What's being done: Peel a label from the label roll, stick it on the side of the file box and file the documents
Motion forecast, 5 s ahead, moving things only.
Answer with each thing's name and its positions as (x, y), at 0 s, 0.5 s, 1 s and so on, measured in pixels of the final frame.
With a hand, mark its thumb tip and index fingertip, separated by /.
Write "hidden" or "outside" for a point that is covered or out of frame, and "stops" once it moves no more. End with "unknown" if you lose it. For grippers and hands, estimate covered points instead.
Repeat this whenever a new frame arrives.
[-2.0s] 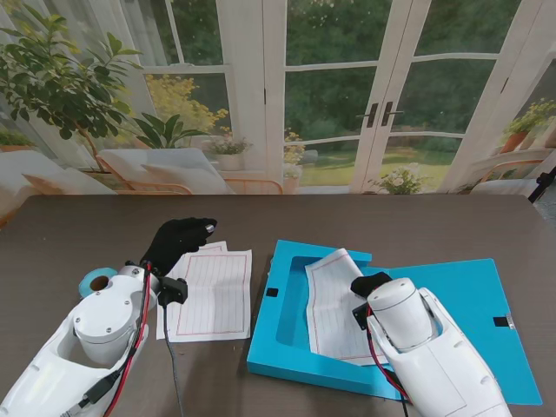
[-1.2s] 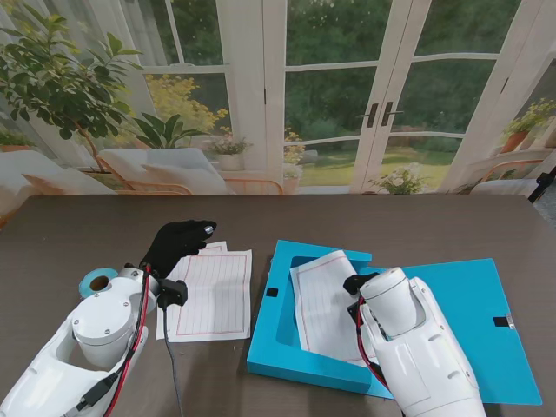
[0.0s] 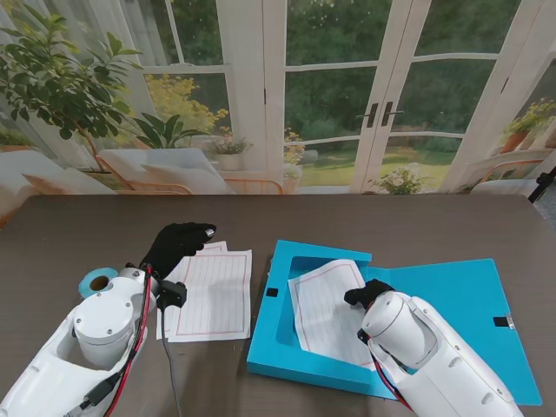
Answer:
red-lined paper sheet: (331, 314) (334, 315) (314, 315) stops
left hand: (213, 232)/(215, 228) (213, 233)/(215, 228) (214, 233)/(215, 228) (213, 236)/(214, 231) (212, 240)/(212, 235) (210, 248)/(208, 242) (193, 257)/(186, 260) (179, 270)/(168, 277) (180, 272)/(168, 285) (184, 272)/(174, 287) (184, 276)/(173, 293)
right hand: (345, 298)/(354, 293) (347, 296)/(355, 291) (326, 300)/(341, 294) (334, 302)/(350, 290) (329, 296)/(339, 283) (314, 285)/(313, 272) (302, 276)/(294, 261) (299, 272)/(288, 257) (298, 272)/(286, 257) stops

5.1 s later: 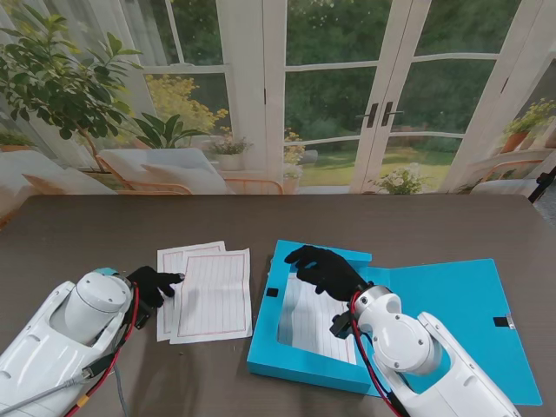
red-lined paper sheet: (214, 295) (217, 295) (218, 294) (222, 296) (220, 295) (216, 294) (210, 289) (210, 278) (225, 262) (238, 252) (246, 249)
left hand: (184, 277)/(173, 294) (184, 274)/(176, 293) (185, 277)/(179, 292) (190, 289)/(185, 295) (189, 287)/(184, 290) (186, 280)/(182, 284) (185, 267)/(181, 272) (189, 249)/(186, 254) (204, 227)/(201, 232) (216, 214)/(214, 217) (226, 211)/(225, 214)
right hand: (297, 275)/(285, 261) (297, 277)/(285, 262) (297, 278)/(285, 265) (298, 279)/(286, 266) (299, 279)/(286, 266) (299, 278)/(287, 266) (296, 277)/(285, 267) (293, 271)/(281, 268) (294, 261)/(281, 266) stops

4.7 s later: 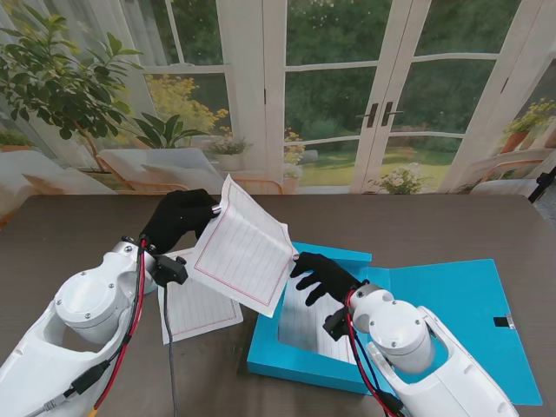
red-lined paper sheet: (243, 249) (248, 249) (258, 247) (268, 240) (278, 252) (294, 267) (317, 282) (334, 293) (334, 299) (331, 305) (328, 308)
left hand: (220, 209)/(219, 213) (231, 212)/(229, 215) (240, 220)/(238, 222) (238, 228)/(237, 231) (238, 234)/(242, 235) (227, 236)/(232, 234) (220, 238)/(223, 235) (218, 241)/(222, 238) stops
right hand: (295, 257)/(285, 268) (290, 256)/(287, 263) (288, 260)/(289, 260) (286, 257)/(294, 256) (299, 259)/(308, 257) (312, 265)/(322, 261) (330, 276)/(339, 271) (345, 287)/(354, 278) (346, 295)/(355, 285) (341, 303)/(352, 293) (338, 311)/(350, 297)

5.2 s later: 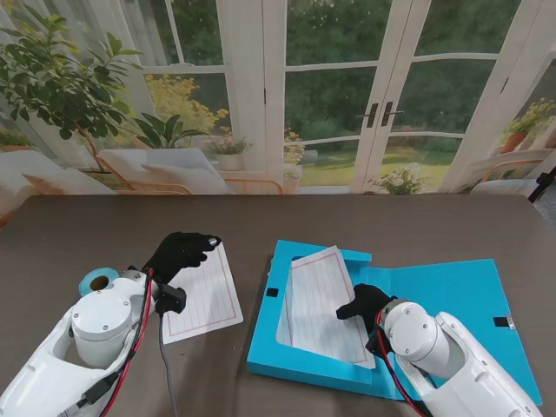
red-lined paper sheet: (327, 309) (327, 309) (328, 308) (327, 310) (327, 310) (321, 318) (320, 316) (322, 314) (320, 316) stops
left hand: (215, 242)/(221, 240) (215, 242)/(220, 241) (216, 242)/(221, 241) (217, 242)/(222, 241) (216, 242)/(222, 241) (217, 242)/(222, 242) (216, 243)/(222, 242) (214, 243)/(218, 243) (212, 244)/(216, 244) (205, 246)/(208, 248) (180, 262)/(180, 268)
right hand: (337, 314)/(349, 299) (338, 314)/(350, 298) (341, 311)/(353, 294) (344, 309)/(355, 288) (346, 307)/(357, 289) (343, 310)/(353, 295) (341, 305)/(351, 290) (341, 297)/(352, 284) (344, 301)/(353, 292) (337, 286)/(341, 275) (328, 281)/(328, 270)

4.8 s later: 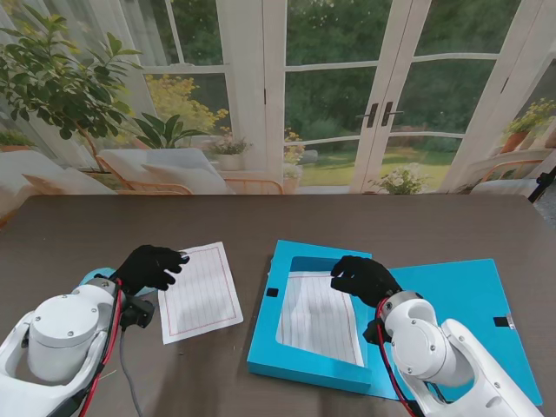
left hand: (186, 255)/(189, 259) (170, 274)/(167, 283) (168, 281)/(159, 296) (162, 283)/(153, 299) (156, 284)/(147, 302) (157, 285)/(149, 304) (161, 285)/(154, 305) (163, 287)/(157, 306) (165, 290)/(159, 307) (166, 288)/(159, 305) (169, 285)/(160, 301)
right hand: (331, 283)/(333, 273) (323, 277)/(321, 267) (318, 269)/(314, 262) (317, 269)/(314, 262) (316, 269)/(313, 262) (316, 269)/(313, 263) stops

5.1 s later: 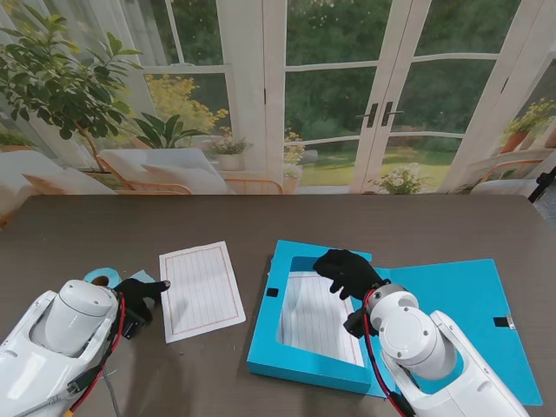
red-lined paper sheet: (201, 291) (203, 290) (208, 289) (210, 286) (214, 284) (216, 282) (213, 280) (212, 281) (208, 279) (202, 275) (201, 273)
left hand: (169, 284)/(161, 301) (167, 284)/(165, 295) (170, 281)/(169, 291) (175, 275)/(174, 284) (182, 271)/(180, 279) (186, 271)/(183, 278) (184, 268)/(181, 274) (183, 267)/(180, 272) (179, 261)/(176, 266) (177, 253)/(175, 258) (178, 249)/(175, 255)

